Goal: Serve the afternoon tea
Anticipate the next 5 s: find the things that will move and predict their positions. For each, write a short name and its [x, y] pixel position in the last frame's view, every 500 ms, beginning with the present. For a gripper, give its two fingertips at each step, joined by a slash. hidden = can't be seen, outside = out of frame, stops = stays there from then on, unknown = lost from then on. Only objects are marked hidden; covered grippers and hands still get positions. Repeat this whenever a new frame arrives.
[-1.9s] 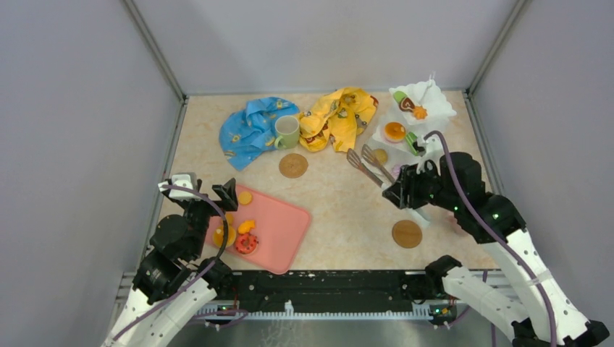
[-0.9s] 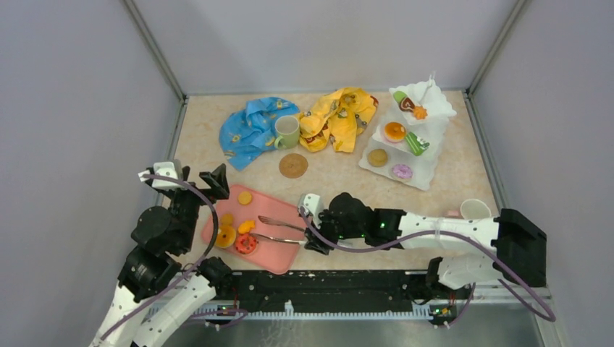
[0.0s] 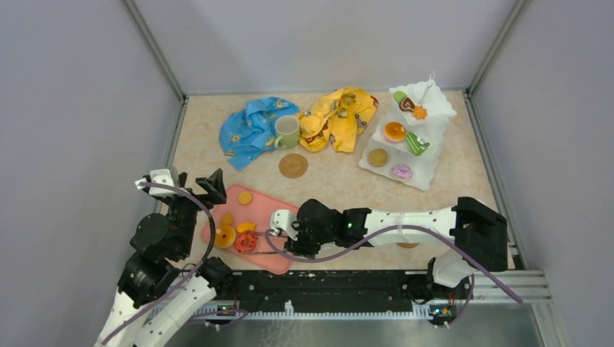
metal serving tongs: [283, 243] [279, 244] [276, 244] [285, 241] [336, 203] [378, 165] [412, 144] [447, 129] [463, 124] [454, 134] [449, 137]
red sprinkled donut: [246, 243] [244, 243] [243, 243] [248, 238] [303, 183] [351, 130] [390, 99] [435, 74] [460, 65] [448, 88] [441, 96]
robot's left gripper: [187, 171]/[220, 168] [185, 172]/[219, 169] [185, 172]/[219, 169] [187, 173]/[221, 170] [194, 172]/[227, 169] [208, 175]/[240, 175] stops
robot's right gripper: [294, 252]/[296, 239] [291, 250]/[293, 236] [289, 251]/[291, 238] [295, 248]/[297, 235] [325, 221]/[332, 211] [376, 167]/[388, 161] [401, 147]/[415, 143] [437, 135]/[454, 132] [455, 128]/[473, 126] [451, 132]/[467, 131] [443, 139]/[458, 137]

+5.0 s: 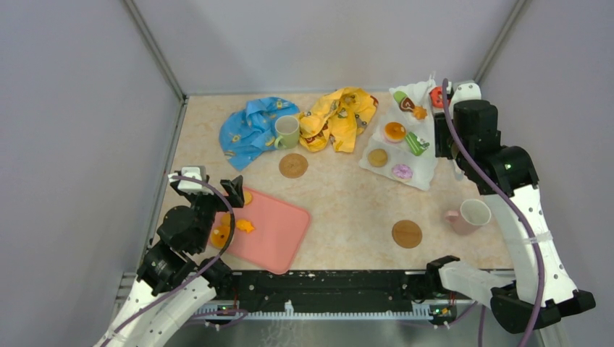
metal serving tongs: [449, 137] [449, 138] [450, 141] [452, 143] [449, 150] [417, 169] [356, 190] [305, 211] [283, 228] [277, 232] [278, 229]
robot's left gripper: [209, 175]/[241, 175] [209, 175]/[241, 175] [209, 175]/[241, 175] [209, 175]/[241, 175] [209, 175]/[241, 175] [209, 175]/[241, 175] [207, 175]/[240, 175] [178, 156]/[213, 153] [158, 158]/[193, 155] [164, 161]/[199, 158] [165, 161]/[201, 159]
robot's right gripper: [443, 139]/[458, 137] [442, 141]/[459, 139] [443, 141]/[462, 139] [443, 143]/[462, 141] [442, 152]/[459, 150] [405, 179]/[416, 175] [356, 192]/[365, 186] [302, 220]/[309, 211] [283, 240]/[289, 230] [275, 241]/[282, 229] [281, 238]/[286, 230]

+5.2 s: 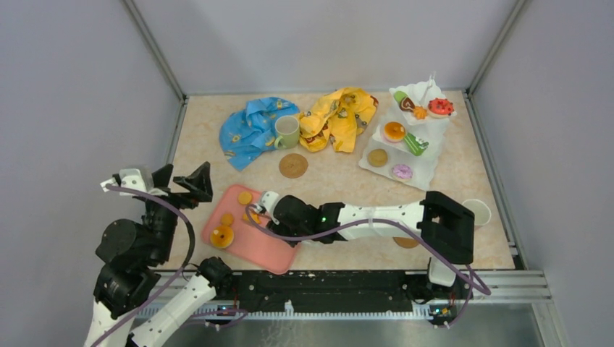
metal serving tongs: [280, 228] [299, 216] [366, 184] [411, 174] [415, 171] [426, 173] [435, 172] [441, 168] [445, 161] stops
orange fish-shaped pastry: [251, 218] [267, 198] [339, 151] [394, 139] [398, 135] [415, 136] [426, 135] [435, 131] [440, 128] [435, 126] [430, 127]
robot's left gripper: [173, 163]/[208, 161] [192, 167]/[226, 166] [213, 177]/[244, 178] stops
robot's right gripper: [282, 235]/[287, 227] [298, 222]/[304, 214] [358, 190]/[367, 186] [408, 175]/[418, 174] [405, 168]/[415, 166] [421, 170]/[432, 169] [429, 172]/[440, 171] [439, 167]/[451, 167] [438, 161]/[448, 161] [434, 156]/[445, 156] [437, 159]/[449, 159]

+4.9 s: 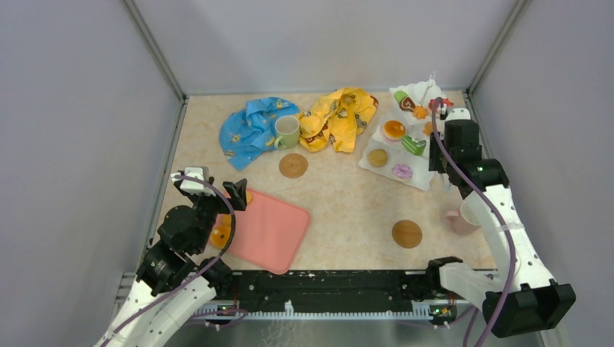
metal serving tongs: [442, 158] [455, 171] [447, 182] [414, 184] [383, 177] [331, 193] [278, 210] [273, 212] [271, 213] [274, 212] [300, 199]
round golden biscuit: [245, 197] [245, 197] [245, 197] [245, 197] [245, 197] [245, 197] [245, 197] [243, 197] [243, 197] [245, 195] [267, 176]
robot's left gripper: [214, 177]/[245, 178] [214, 176]/[245, 178] [215, 177]/[246, 179] [213, 177]/[244, 178] [211, 176]/[243, 176] [181, 154]/[216, 152] [172, 158]/[207, 157] [170, 161]/[204, 160] [170, 161]/[204, 160] [170, 162]/[205, 161] [191, 166]/[224, 166]
robot's right gripper: [436, 158]/[448, 158] [446, 173]/[458, 173] [439, 185]/[450, 184] [406, 189]/[414, 187] [378, 183]/[385, 181] [323, 196]/[330, 192] [278, 212]/[286, 205] [272, 220]/[280, 212] [269, 221]/[276, 213] [272, 220]/[278, 213] [297, 207]/[304, 199]

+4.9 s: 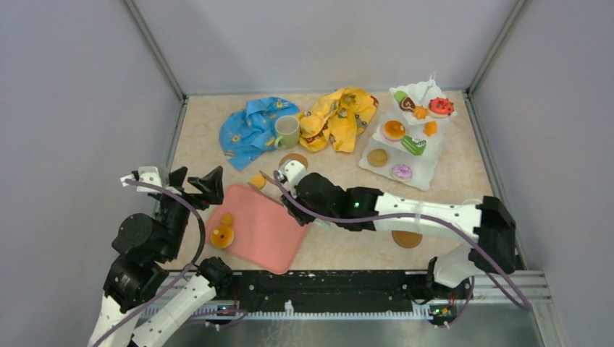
metal serving tongs: [291, 202] [357, 177] [384, 175] [412, 173] [436, 170] [441, 166] [439, 160] [437, 159] [441, 165] [435, 178] [407, 191]
round golden biscuit: [257, 181] [330, 145] [362, 140] [395, 135] [423, 130] [431, 129] [431, 129] [429, 132] stops
robot's left gripper: [188, 166]/[221, 165] [214, 175]/[245, 176] stops
robot's right gripper: [291, 210]/[298, 202] [353, 185]/[363, 180] [396, 173]/[408, 171] [414, 170]/[426, 170] [425, 169]/[438, 168] [435, 167]/[448, 167] [431, 162]/[442, 161] [428, 157]/[442, 157] [434, 162]/[447, 162] [428, 180]/[439, 179] [401, 195]/[409, 193]

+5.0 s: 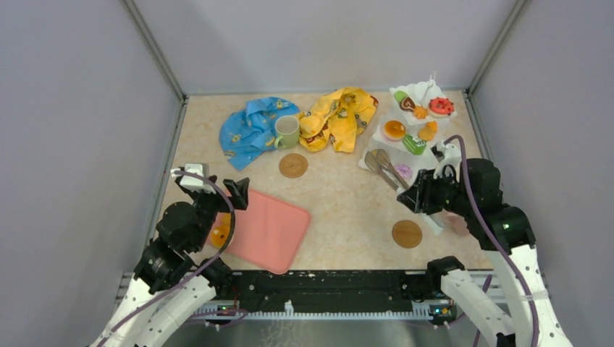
metal serving tongs: [405, 192] [340, 198] [289, 226] [264, 233] [261, 235] [269, 233] [281, 233] [298, 237] [310, 239] [298, 237] [286, 231]
orange glazed round cake: [222, 237] [222, 237] [222, 237] [222, 237] [223, 236] [230, 230] [243, 230] [260, 233] [262, 233] [259, 232] [252, 228]
robot's left gripper: [217, 175]/[248, 177] [217, 137]/[252, 140] [210, 119]/[244, 122] [203, 136]/[237, 139] [203, 139]/[237, 143] [205, 142]/[239, 145] [206, 142]/[240, 146] [215, 148]/[248, 150] [229, 162]/[260, 162] [226, 170]/[255, 168] [229, 177]/[256, 175]
robot's right gripper: [399, 195]/[408, 194] [339, 206]/[346, 201] [288, 233]/[292, 224] [265, 242]/[268, 229] [265, 245]/[267, 231] [278, 244]/[280, 231] [286, 241]/[288, 229] [309, 244]/[312, 232] [317, 247]/[320, 234] [308, 246]/[311, 232] [299, 242]/[303, 227]

